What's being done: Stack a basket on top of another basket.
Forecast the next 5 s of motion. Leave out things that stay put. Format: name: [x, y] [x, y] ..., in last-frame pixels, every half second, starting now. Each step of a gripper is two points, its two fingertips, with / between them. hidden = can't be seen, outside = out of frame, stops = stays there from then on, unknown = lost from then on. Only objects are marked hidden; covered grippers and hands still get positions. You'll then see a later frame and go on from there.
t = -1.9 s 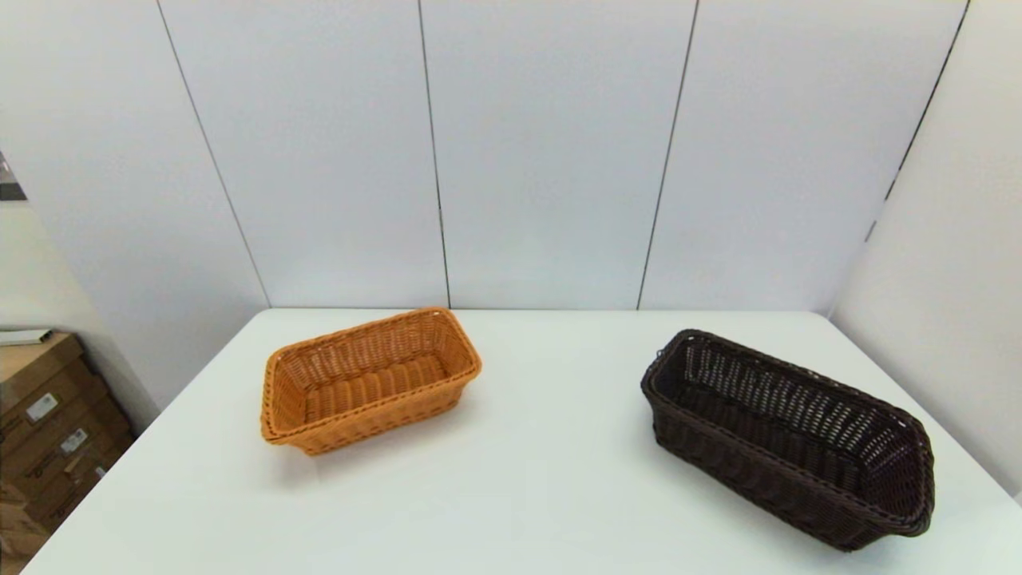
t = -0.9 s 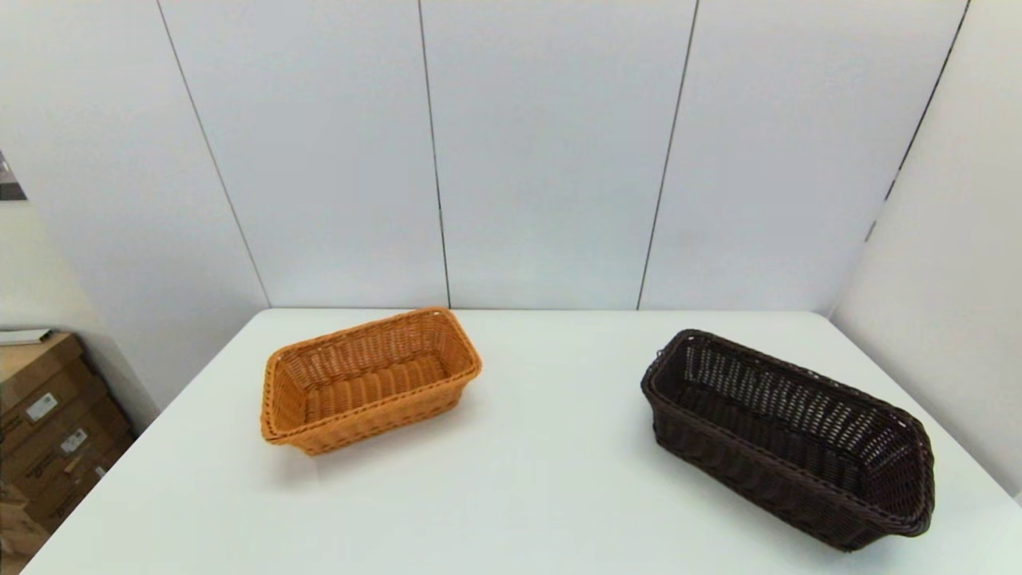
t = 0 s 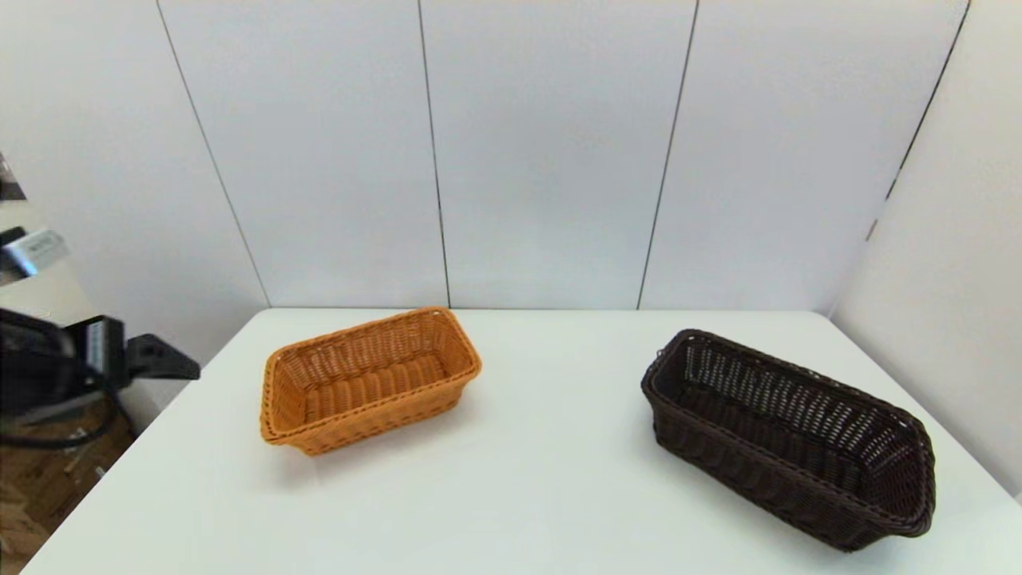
orange wicker basket: [370, 382] [370, 382] [370, 382] [370, 382] [370, 382] [369, 382] [372, 382] [378, 383] [414, 381] [480, 383] [519, 391]
robot's left gripper: [86, 405]/[197, 365] [205, 417]/[289, 373] [236, 431]/[311, 394] [228, 435]/[301, 398] [245, 441]/[313, 405] [250, 447]/[313, 414] [276, 433]/[297, 421] [288, 423]/[306, 413] [318, 394]/[334, 385] [388, 394]/[404, 384] [422, 404]/[438, 394]

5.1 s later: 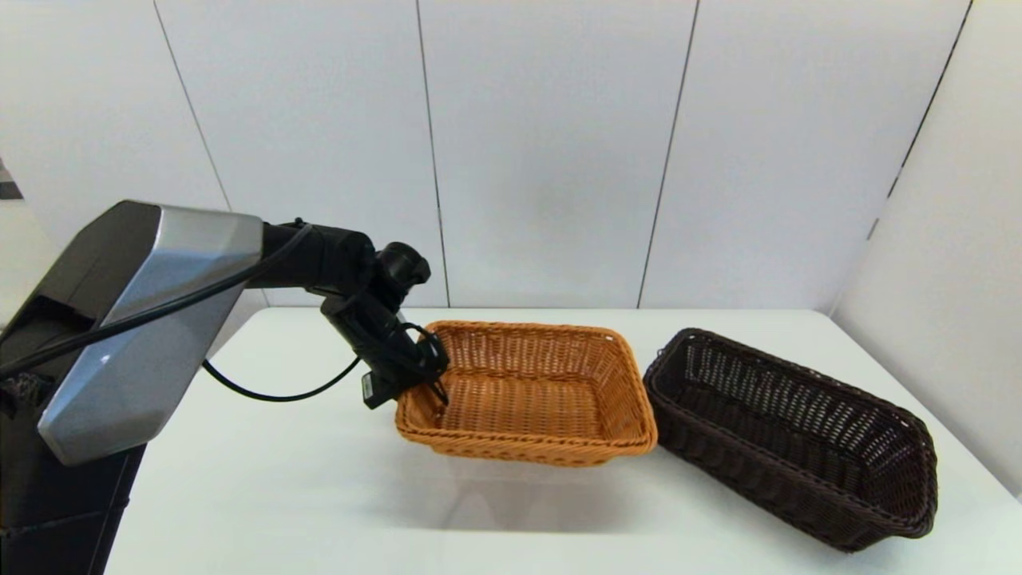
orange wicker basket: [525, 395] [534, 410] [536, 413] [536, 415] [537, 417] stops
robot's left gripper: [426, 409]/[442, 400] [437, 426]/[453, 417] [437, 429]/[454, 419] [437, 430]/[454, 420] [437, 430]/[454, 420] [428, 435]/[463, 414] [402, 377]/[454, 343] [220, 299]/[313, 263] outside/[28, 441] outside outside

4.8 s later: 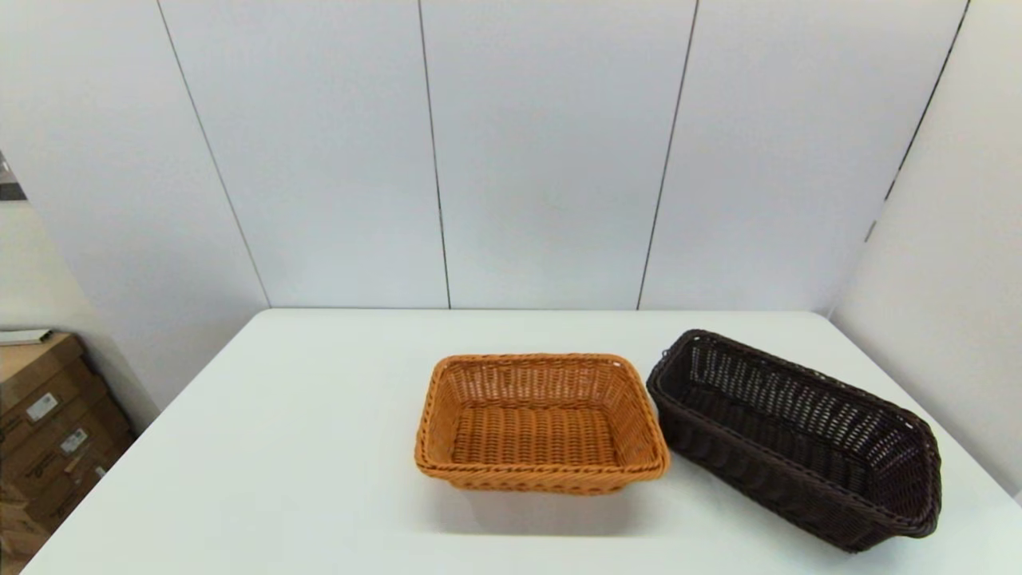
robot's right gripper: outside outside outside outside outside outside outside outside outside outside [913, 376]/[1019, 418]

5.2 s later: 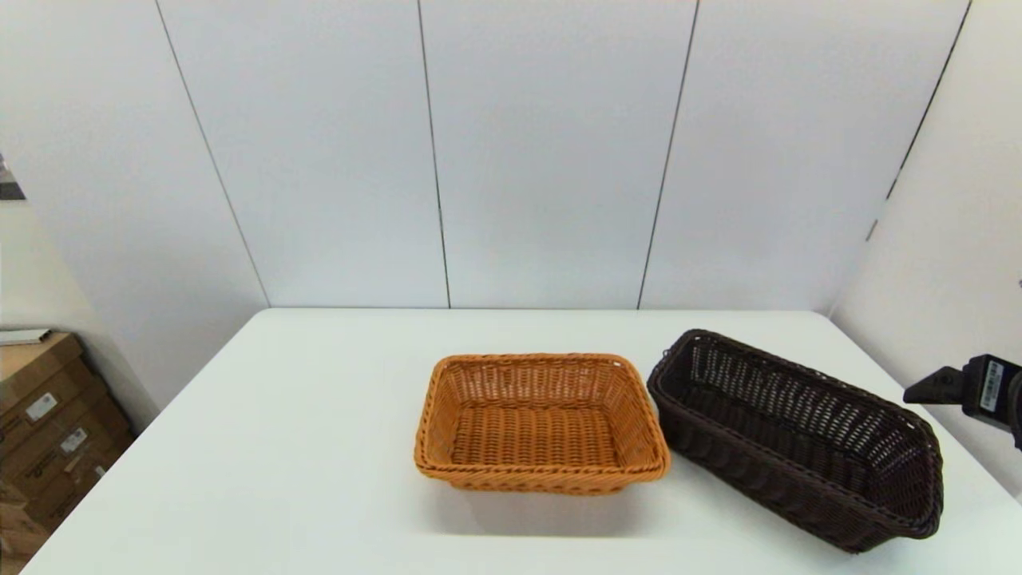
dark brown wicker basket: [795, 439] [795, 439] [795, 439] [793, 439] [790, 435] [812, 423] [816, 377] [803, 321] [689, 306] [579, 335] [548, 360]
robot's right gripper: [907, 395]/[1014, 439] [883, 451]/[987, 495] [851, 471]/[946, 518] [861, 484]/[919, 514] [883, 495]/[895, 502] [913, 463]/[924, 470] [929, 408]/[938, 416] [910, 346]/[918, 354] [790, 321]/[797, 328] [673, 333]/[682, 338] [645, 352]/[654, 356]

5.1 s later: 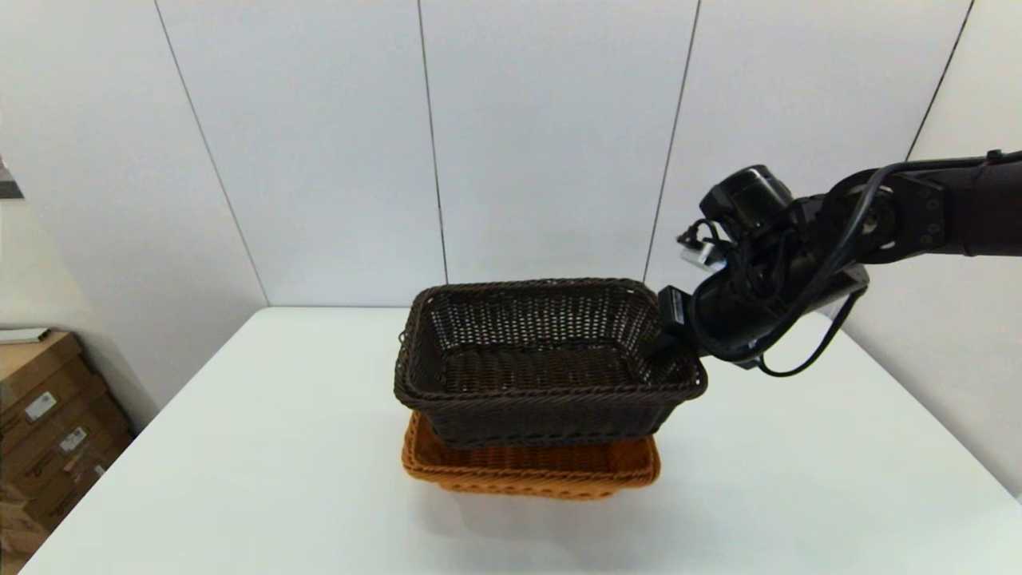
dark brown wicker basket: [546, 363] [539, 364] [531, 380] [529, 385] [524, 385] [525, 396] [526, 400] stops
robot's right gripper: [644, 354]/[653, 358] [636, 360]/[644, 364] [628, 373]/[636, 377] [628, 380]/[636, 384] [618, 377]/[627, 381] [619, 389]/[628, 393] [619, 393]/[628, 396] [607, 382]/[645, 399] [640, 317]/[695, 346] [781, 343]/[864, 373] [998, 415]/outside

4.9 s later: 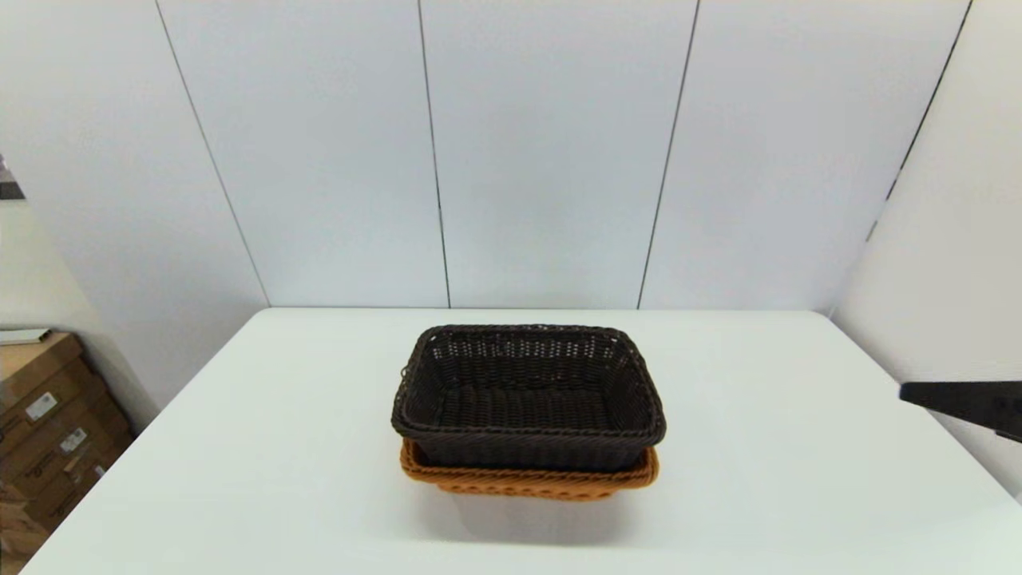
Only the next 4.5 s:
robot's right gripper: [933, 396]/outside outside outside outside outside outside outside outside stops

